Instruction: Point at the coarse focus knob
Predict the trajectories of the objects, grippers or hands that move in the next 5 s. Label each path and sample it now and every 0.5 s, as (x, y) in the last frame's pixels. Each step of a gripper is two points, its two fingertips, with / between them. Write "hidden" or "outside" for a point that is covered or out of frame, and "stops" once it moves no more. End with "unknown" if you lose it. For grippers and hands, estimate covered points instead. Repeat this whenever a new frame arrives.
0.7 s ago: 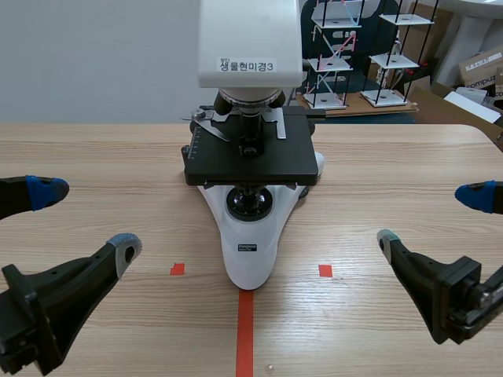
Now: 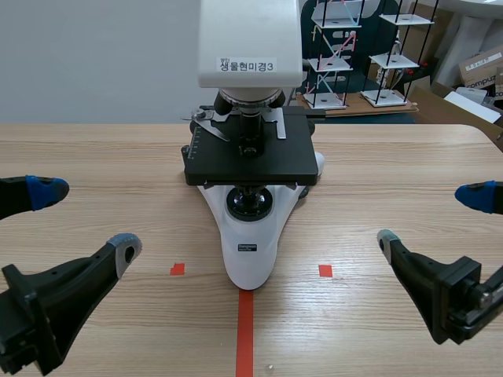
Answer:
robot's right gripper: (391, 247)/(462, 202) (448, 205)/(477, 186) (486, 66)/(486, 66) outside (445, 2)/(445, 2) (374, 23)/(374, 23) (345, 42)/(345, 42) (336, 54)/(336, 54) (332, 59)/(332, 59) stops

